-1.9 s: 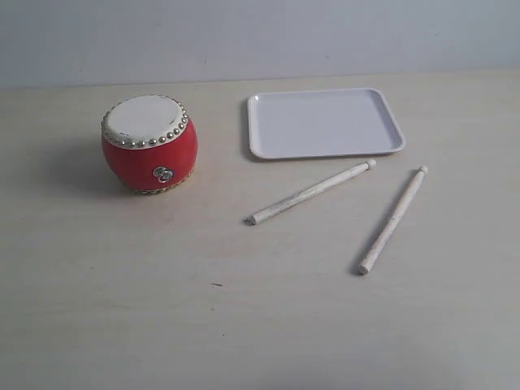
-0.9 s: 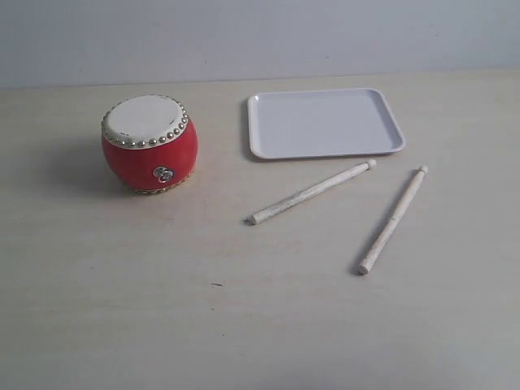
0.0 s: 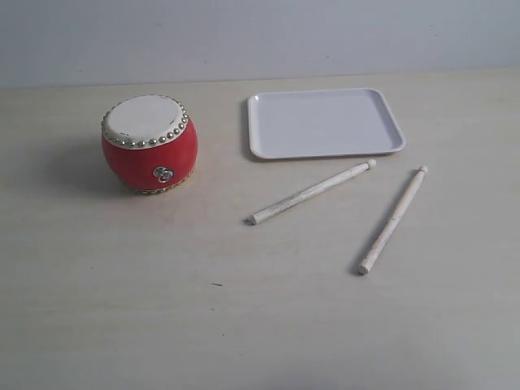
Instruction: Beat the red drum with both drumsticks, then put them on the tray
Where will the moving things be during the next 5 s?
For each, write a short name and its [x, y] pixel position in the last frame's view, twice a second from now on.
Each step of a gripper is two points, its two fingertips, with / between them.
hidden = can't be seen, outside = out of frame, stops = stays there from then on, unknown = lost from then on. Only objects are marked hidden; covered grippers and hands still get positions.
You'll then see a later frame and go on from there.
robot's left gripper: outside outside outside outside outside outside outside [93, 169]/[93, 169] [223, 137]/[224, 138] [242, 163]/[261, 179] [254, 204]/[276, 225]

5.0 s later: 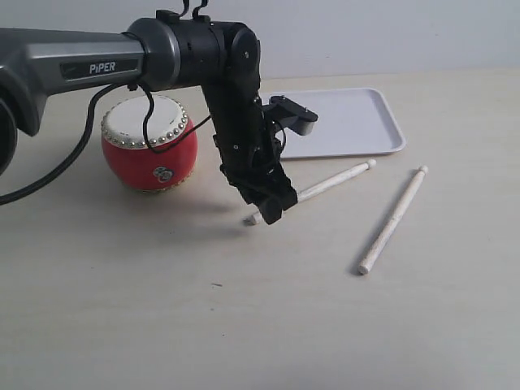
pale wooden drumstick: [312, 192] [312, 192] [312, 192] [312, 192] [312, 192] [311, 192] [326, 112] [334, 34] [330, 3] [319, 4] [308, 5]
robot's left gripper: [254, 204]/[276, 225] [263, 182]/[284, 203] [259, 173]/[281, 193] [261, 190]/[283, 208] [258, 205]/[278, 223] [264, 218]/[271, 224] [269, 171]/[278, 177] [297, 67]/[311, 72] [256, 70]/[270, 76] [244, 64]/[259, 70] [244, 62]/[258, 69]

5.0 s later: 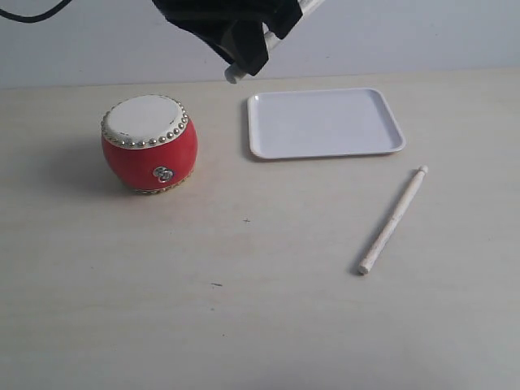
pale wooden drumstick: [308, 5] [293, 70] [301, 62] [307, 55] [305, 63] [303, 72] [302, 76] [304, 71] [297, 67] [286, 70] [276, 73]
robot's left gripper: [244, 62]/[258, 69] [228, 120]/[241, 127] [236, 113]/[249, 120] [240, 108]/[253, 116] [238, 113]/[251, 121] [239, 116]/[252, 124] [233, 127]/[246, 135] [237, 122]/[250, 130] [235, 119]/[249, 126] [223, 113]/[237, 121] [213, 119]/[226, 127]
robot's right gripper: outside outside outside outside outside outside outside [506, 180]/[506, 181] [468, 147]/[468, 147] [404, 181]/[404, 181] [378, 221]/[401, 231]

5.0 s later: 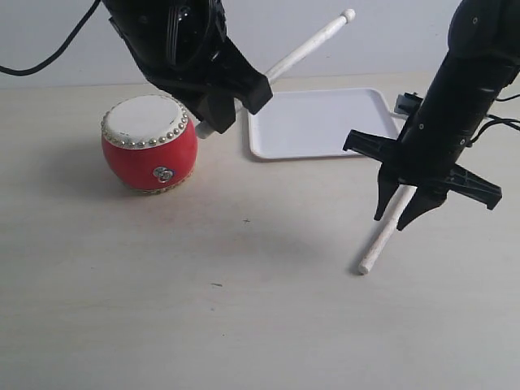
pale wooden drumstick: [276, 73] [276, 73] [276, 73] [275, 73] [244, 67] [123, 74] [72, 136] [59, 147] [47, 158] [43, 167] [53, 171]
pale wooden drumstick: [393, 220] [393, 220] [393, 220] [398, 222] [383, 168] [340, 124] [298, 126] [283, 136] [268, 147] [267, 146] [286, 127]
robot's left gripper: [213, 119]/[226, 127] [211, 120]/[225, 128] [211, 120]/[225, 128] [211, 120]/[225, 128] [202, 103]/[217, 110] [69, 144]/[87, 148] [14, 213]/[34, 217] outside/[19, 219] outside outside/[10, 221] [1, 221]/[17, 224]
robot's right gripper: [378, 221]/[401, 231] [380, 228]/[403, 238] [365, 231]/[387, 242] [368, 257]/[391, 266] [369, 194]/[383, 197] [354, 193]/[368, 192] [287, 167]/[300, 168] [267, 153]/[281, 151] [281, 174]/[293, 171] [276, 183]/[289, 180] [357, 191]/[372, 185]

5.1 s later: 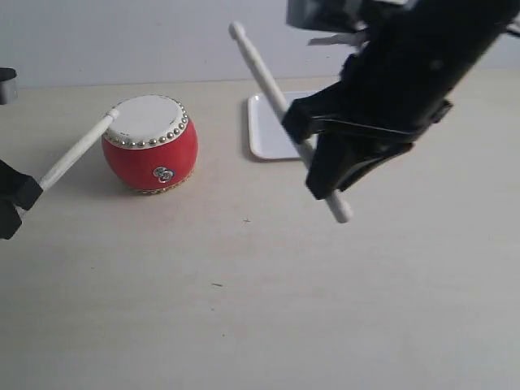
pale wooden drumstick: [55, 172] [55, 163] [59, 148] [67, 155] [82, 182] [97, 209] [93, 190] [86, 170] [64, 140] [68, 149] [98, 201]
pale wooden drumstick: [290, 124] [213, 133] [191, 147] [194, 171] [185, 128] [176, 85] [165, 91] [155, 105] [152, 157] [139, 130] [126, 41]
robot's left gripper: [1, 226]/[16, 230] outside/[14, 225] [12, 197]/[27, 201] [32, 196]/[47, 199] [30, 230]/[44, 234] [67, 270]/[80, 271] [40, 230]/[54, 232] [66, 257]/[79, 259] [55, 256]/[69, 259] [32, 206]/[46, 209] [77, 282]/[90, 283]
robot's right gripper: [314, 194]/[328, 190] [230, 206]/[243, 202] [207, 206]/[221, 203] [208, 222]/[222, 219] [198, 246]/[211, 244] [180, 152]/[196, 151] [184, 262]/[197, 261] [148, 139]/[164, 140] [157, 187]/[171, 186] [126, 202]/[140, 204] [115, 69]/[133, 71]

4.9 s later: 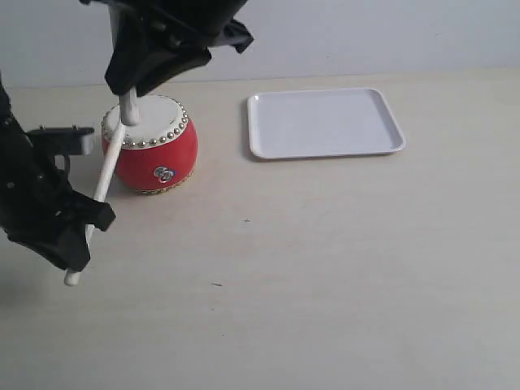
pale wooden drumstick: [99, 197] [91, 204] [16, 136] [0, 105] [5, 90] [9, 91] [10, 91] [10, 91] [10, 92] [10, 97] [16, 96]
pale wooden drumstick: [119, 24] [143, 81] [136, 81] [293, 10] [343, 61] [329, 72] [335, 97] [330, 100] [322, 100] [314, 102] [314, 100]
robot's left gripper: [72, 261]/[85, 263] [73, 277]/[87, 279] [7, 202]/[22, 204] [3, 174]/[19, 173] [14, 153]/[30, 151] [21, 150]/[37, 148] [21, 150]/[37, 148] [21, 150]/[37, 148] [21, 150]/[37, 148] [19, 160]/[34, 158] [18, 164]/[33, 163]
robot's right gripper: [111, 91]/[129, 94] [147, 155]/[161, 155] [137, 219]/[151, 220] [269, 48]/[281, 50] [308, 93]/[316, 101] [279, 69]/[281, 80] [289, 92]/[288, 102] [285, 93]/[285, 103] [274, 95]/[274, 106] [269, 98]/[269, 110] [267, 80]/[268, 105]

